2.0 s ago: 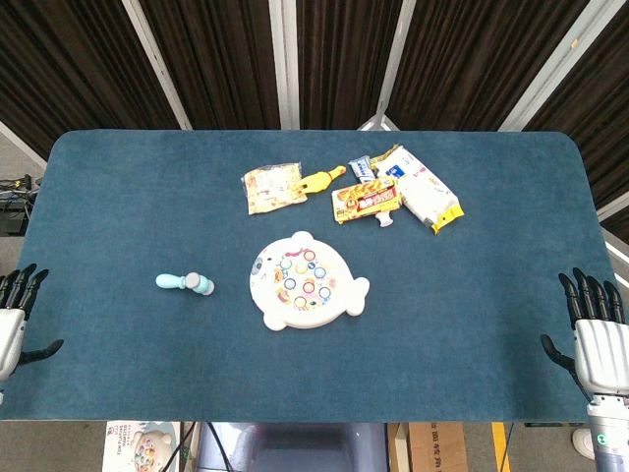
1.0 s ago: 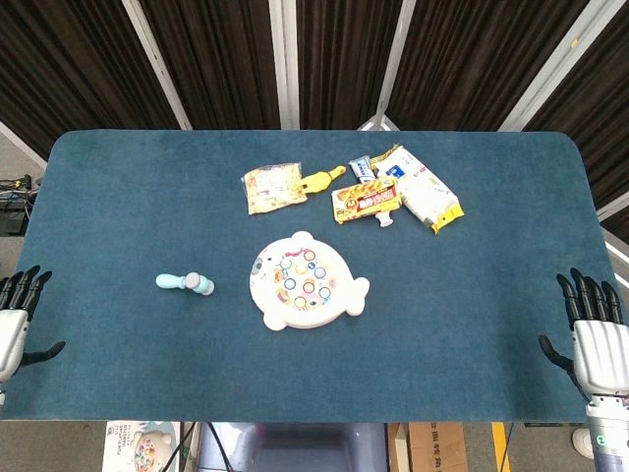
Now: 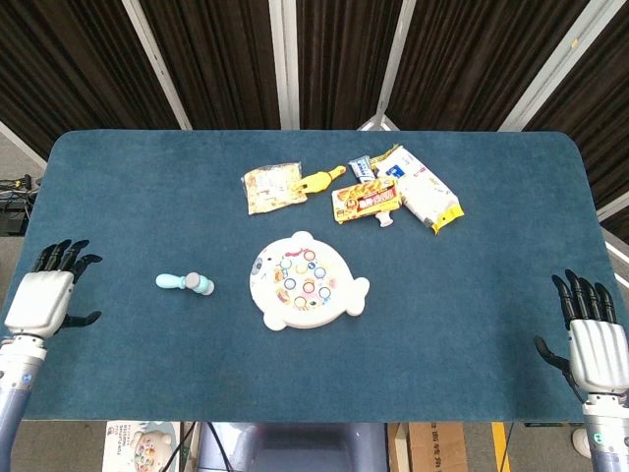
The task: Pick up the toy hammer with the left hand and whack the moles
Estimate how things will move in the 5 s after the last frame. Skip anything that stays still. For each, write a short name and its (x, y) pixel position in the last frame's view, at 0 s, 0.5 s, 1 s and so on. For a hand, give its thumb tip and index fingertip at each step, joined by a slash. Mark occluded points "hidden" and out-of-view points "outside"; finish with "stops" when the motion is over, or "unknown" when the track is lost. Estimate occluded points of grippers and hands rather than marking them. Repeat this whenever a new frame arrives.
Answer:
light blue toy hammer: (186, 283) (186, 283) (186, 283) (186, 283) (186, 283) (186, 283) (188, 283) (195, 281) (211, 275) (239, 264) (262, 260)
left robot hand: (100, 314)/(101, 259) (145, 296)/(149, 266) (171, 293)/(176, 270) (183, 291)/(187, 271) (187, 292)/(191, 272) (188, 292)/(192, 273) (190, 291)/(192, 277) (197, 290)/(196, 275) (209, 287)/(209, 270) (239, 276)/(236, 258) (265, 267)/(259, 254)

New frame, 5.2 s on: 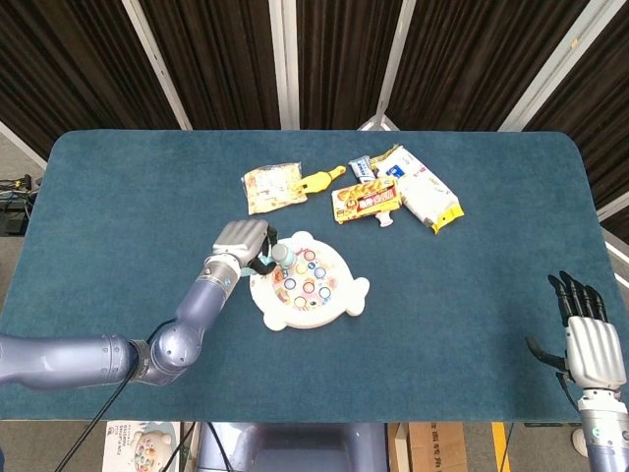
light blue toy hammer: (269, 261) (267, 262) (267, 263) (271, 262) (281, 262) (287, 265) (286, 267) (287, 268) (281, 265) (235, 269) (192, 294)
left robot hand: (273, 265)/(266, 254) (272, 266)/(264, 255) (271, 269)/(264, 257) (275, 268)/(268, 256) (285, 266)/(278, 255) (291, 271)/(284, 258) (290, 273)/(283, 260) (290, 274)/(284, 262) (285, 271)/(278, 258) (240, 276)/(235, 262) (197, 300)/(192, 285)

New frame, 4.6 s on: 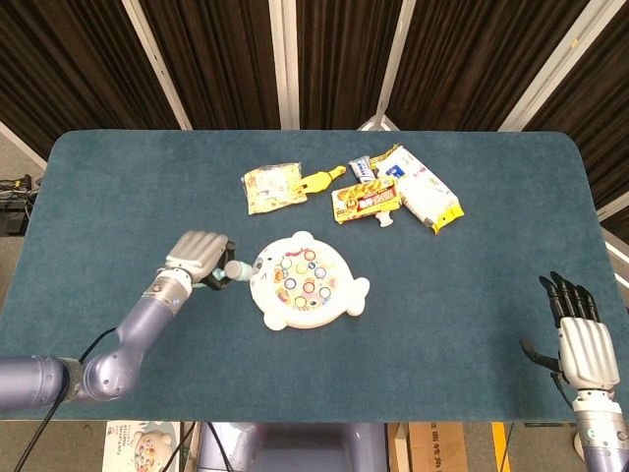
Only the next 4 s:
light blue toy hammer: (223, 273) (185, 299) stops
left robot hand: (228, 280)/(223, 265) (189, 305)/(184, 290) (189, 307)/(185, 292) (190, 305)/(186, 290) (189, 301)/(185, 286) (188, 306)/(190, 285) (184, 308)/(195, 271) (169, 307)/(182, 245) (127, 319)/(125, 248)

